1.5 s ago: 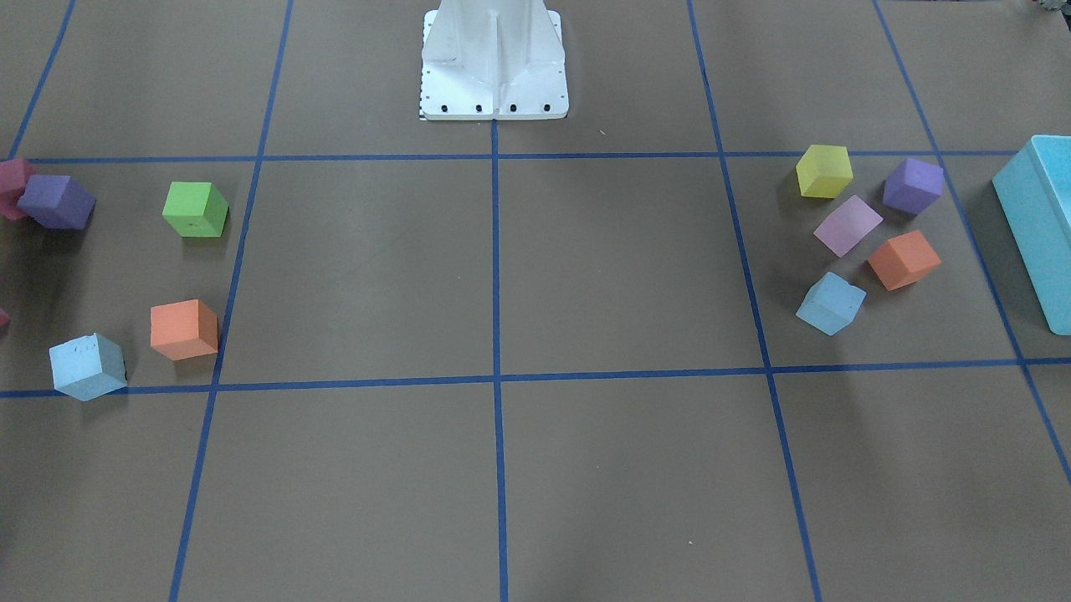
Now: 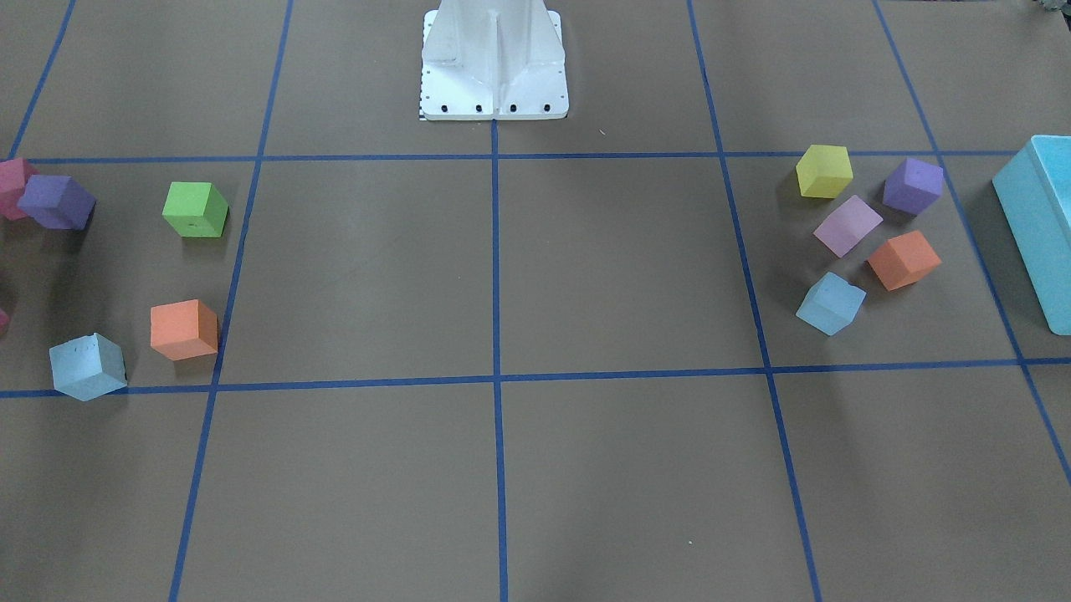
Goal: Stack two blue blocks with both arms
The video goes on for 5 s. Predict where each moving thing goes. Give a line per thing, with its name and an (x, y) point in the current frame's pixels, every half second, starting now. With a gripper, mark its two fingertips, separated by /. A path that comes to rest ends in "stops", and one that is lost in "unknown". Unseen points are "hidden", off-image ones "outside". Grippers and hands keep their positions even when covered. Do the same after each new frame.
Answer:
light blue block: (89, 366) (89, 366) (89, 366) (89, 366) (89, 366) (85, 369) (74, 377) (63, 385) (135, 354) (215, 324) (291, 299)
robot's left gripper: outside outside outside outside outside outside outside outside outside/(1061, 342) (953, 350)/(891, 326) (855, 330)/(799, 298)
robot's right gripper: outside (60, 388)/outside (91, 370)/(23, 394) (105, 362)/(40, 385) (108, 361)/(46, 382) (112, 360)/(55, 380) (112, 366)/(71, 381) (79, 381)/(38, 396) (134, 355)/(89, 369) (237, 312)/(194, 326) (306, 284)/(266, 298)

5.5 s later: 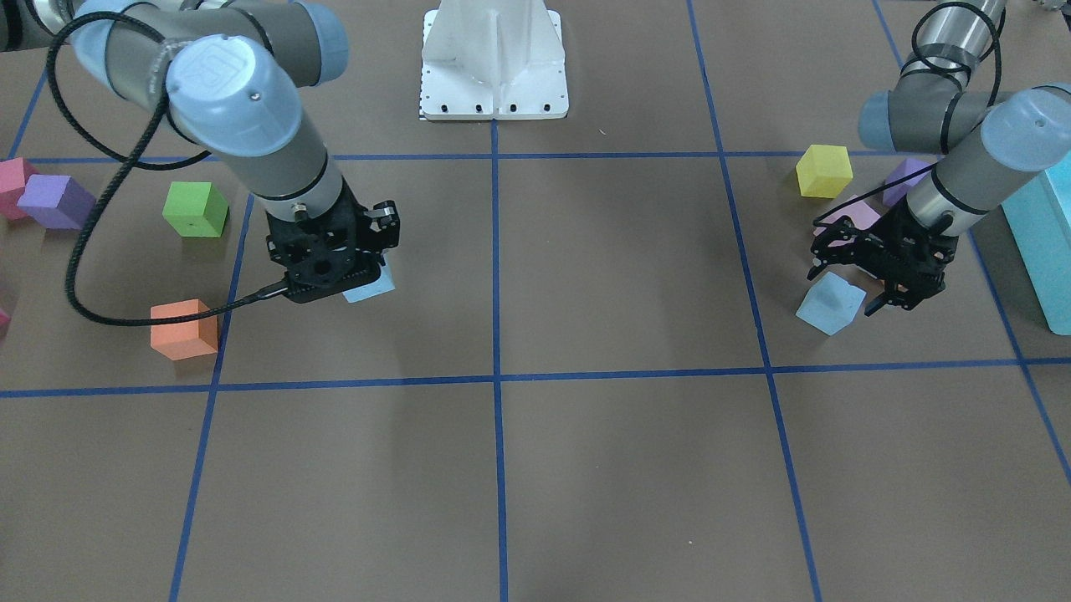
light blue block: (365, 276) (435, 261) (456, 256) (468, 262) (481, 269) (490, 275) (493, 277) stops
robot's right gripper: (377, 260)/(339, 272) (449, 247)/(413, 255) (468, 249)/(433, 256) (485, 250)/(451, 256) (497, 260)/(464, 265) (504, 273)/(471, 277) (508, 276)/(476, 280) (517, 273)/(461, 279) (474, 267)/(408, 274) (392, 287)/(321, 298) (278, 325)/(200, 342)

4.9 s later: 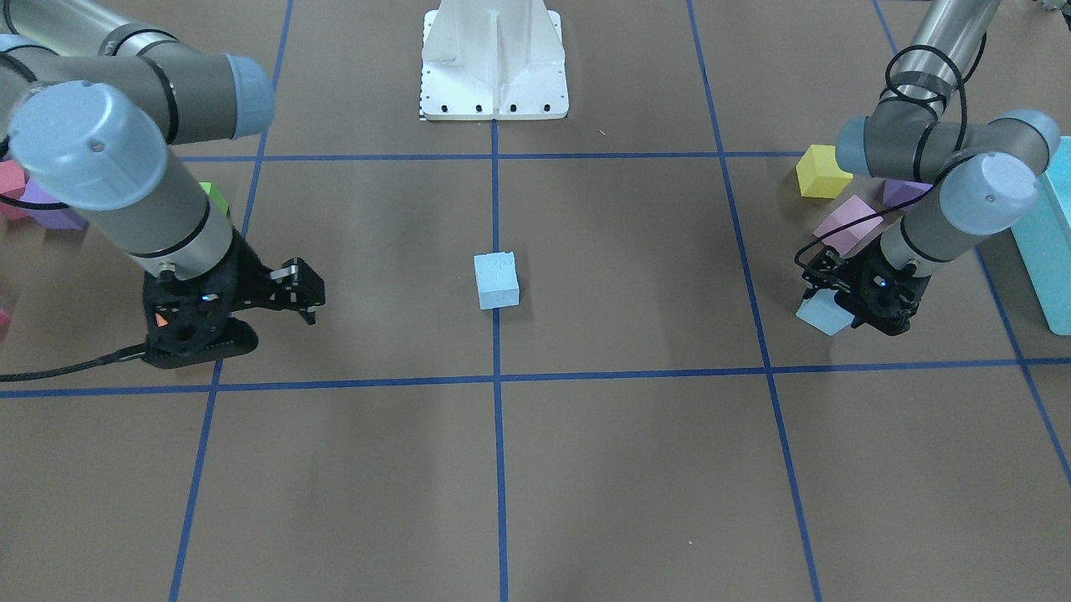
light blue block: (832, 303) (769, 296) (707, 289) (645, 282) (586, 273) (526, 265) (496, 259) stops
robot's left gripper: (851, 324)/(808, 297) (836, 325)/(800, 303) (767, 322)/(733, 299) (647, 287)/(610, 265) (553, 265)/(517, 245) (520, 271)/(484, 254) (515, 273)/(478, 259) (513, 272)/(477, 258) (514, 271)/(474, 256) (524, 273)/(465, 249) (646, 335)/(576, 310)
robot's right gripper: (294, 321)/(217, 337) (181, 347)/(96, 366) (101, 365)/(10, 385) outside outside outside outside stops

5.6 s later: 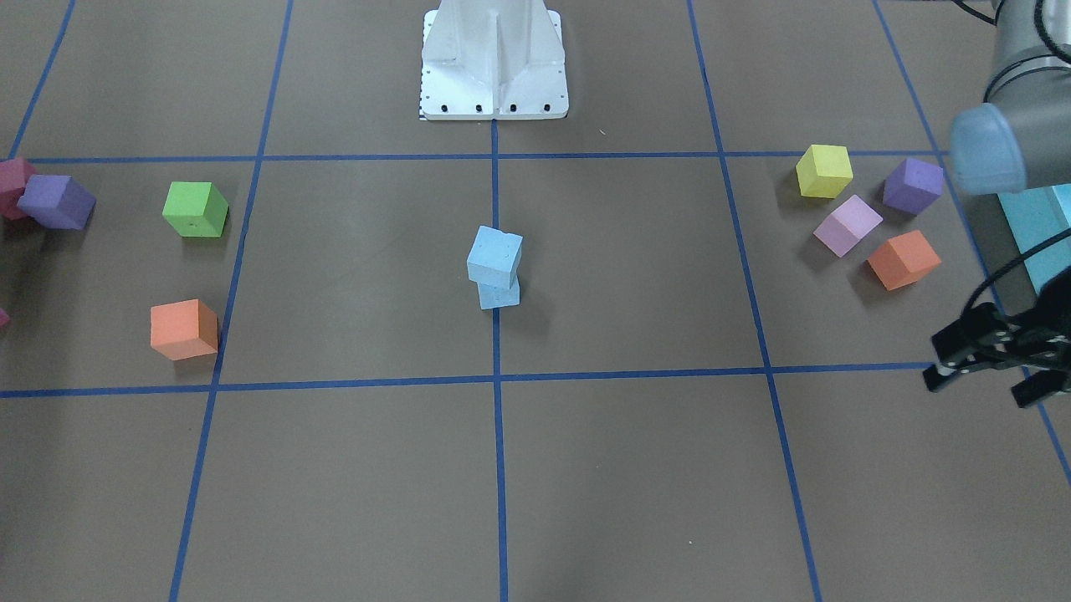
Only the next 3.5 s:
robot's left gripper: (1007, 400)/(924, 384) outside outside outside outside outside stops

